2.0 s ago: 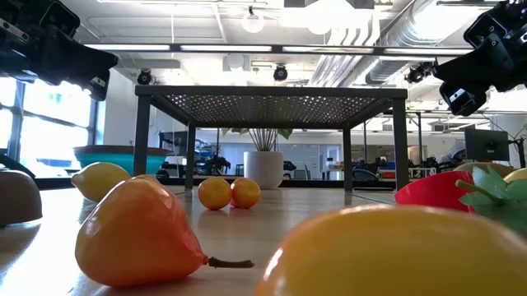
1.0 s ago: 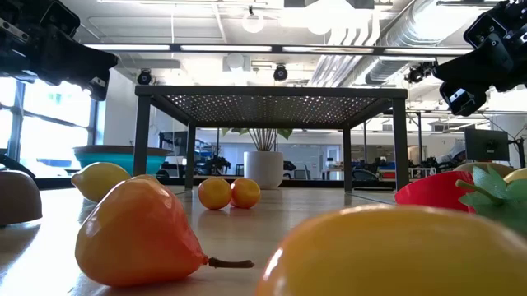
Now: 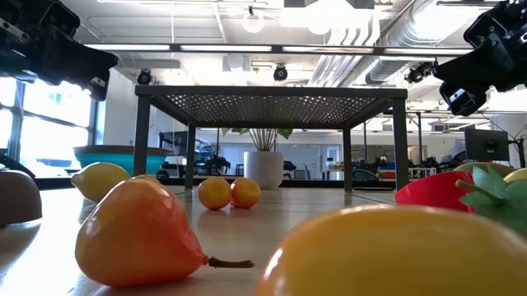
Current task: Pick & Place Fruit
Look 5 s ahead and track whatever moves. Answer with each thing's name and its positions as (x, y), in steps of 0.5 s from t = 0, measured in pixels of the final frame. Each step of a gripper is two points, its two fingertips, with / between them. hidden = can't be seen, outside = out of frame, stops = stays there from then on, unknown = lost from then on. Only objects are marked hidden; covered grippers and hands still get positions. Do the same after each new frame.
robot's left gripper: (114, 67)/(114, 67) (115, 67)/(114, 67) (115, 64)/(115, 64) (115, 56)/(115, 56) (124, 59)/(123, 59) (124, 59)/(124, 59) (125, 59)/(125, 59) (128, 60)/(128, 60) (132, 55)/(132, 55) stops
robot's right gripper: (436, 74)/(436, 74) (436, 74)/(436, 74) (438, 73)/(438, 73) (437, 71)/(437, 71) (414, 60)/(414, 60) (407, 62)/(407, 62) (399, 58)/(399, 58) (400, 74)/(400, 74) (394, 78)/(394, 78) (389, 84)/(395, 88) (393, 99)/(412, 104)

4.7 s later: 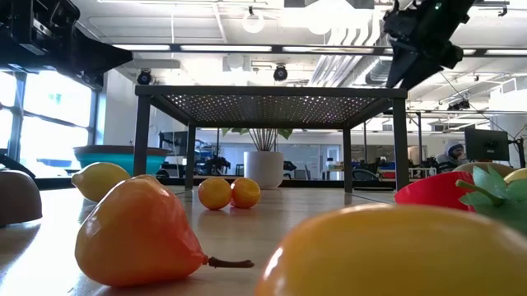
robot's right gripper: (388, 90)/(399, 95) (393, 99)/(412, 104) (400, 112)/(427, 121) (410, 148)/(443, 156) (417, 177)/(453, 188) (421, 193)/(459, 200) (420, 197)/(454, 202) (426, 198)/(449, 202) (430, 199)/(444, 201) (424, 186)/(437, 190) (409, 154)/(420, 160)

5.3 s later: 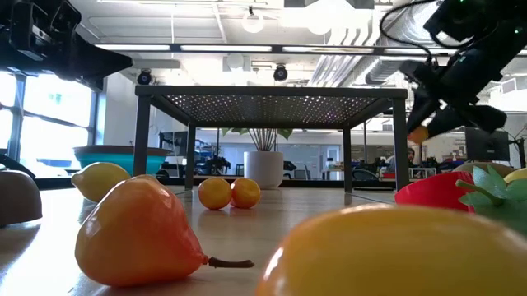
small orange fruit: (417, 133) (381, 74) (367, 53) (359, 58) (349, 47) (337, 37) (325, 33) (313, 28) (310, 30) (313, 35) hidden
robot's left gripper: (131, 62)/(131, 62) (131, 62)/(131, 62) (133, 60)/(133, 60) (139, 59)/(135, 46) (142, 42)/(137, 24) (155, 38)/(152, 22) (172, 23)/(171, 7) (177, 22)/(177, 6) (176, 26)/(176, 11) (162, 33)/(163, 20) (157, 39)/(158, 27)
robot's right gripper: (402, 134)/(411, 140) (370, 70)/(375, 79) (357, 50)/(361, 58) (347, 55)/(352, 63) (343, 45)/(346, 54) (316, 34)/(318, 44) (299, 15)/(300, 25) (298, 14)/(299, 24) (298, 22)/(300, 32) (310, 45)/(314, 54) (345, 88)/(352, 93)

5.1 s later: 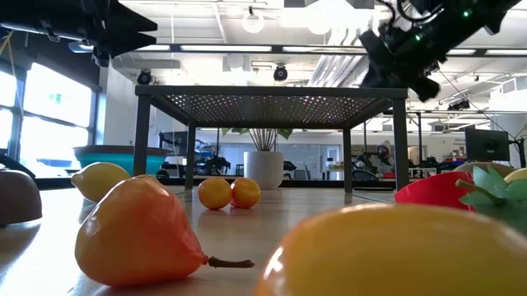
robot's left gripper: (157, 39)/(158, 27) (157, 40)/(158, 28) (157, 41)/(158, 29) (157, 43)/(158, 31) (157, 43)/(158, 31) (157, 43)/(158, 31) (157, 43)/(158, 31) (155, 58)/(156, 50) (141, 64)/(144, 63) (116, 101)/(114, 106) (114, 98)/(117, 98)
robot's right gripper: (354, 101)/(361, 105) (390, 137)/(399, 139) (407, 173)/(419, 173) (427, 186)/(440, 184) (428, 187)/(442, 185) (421, 174)/(434, 173) (405, 126)/(408, 127) (384, 81)/(386, 82) (380, 77)/(381, 78) stops

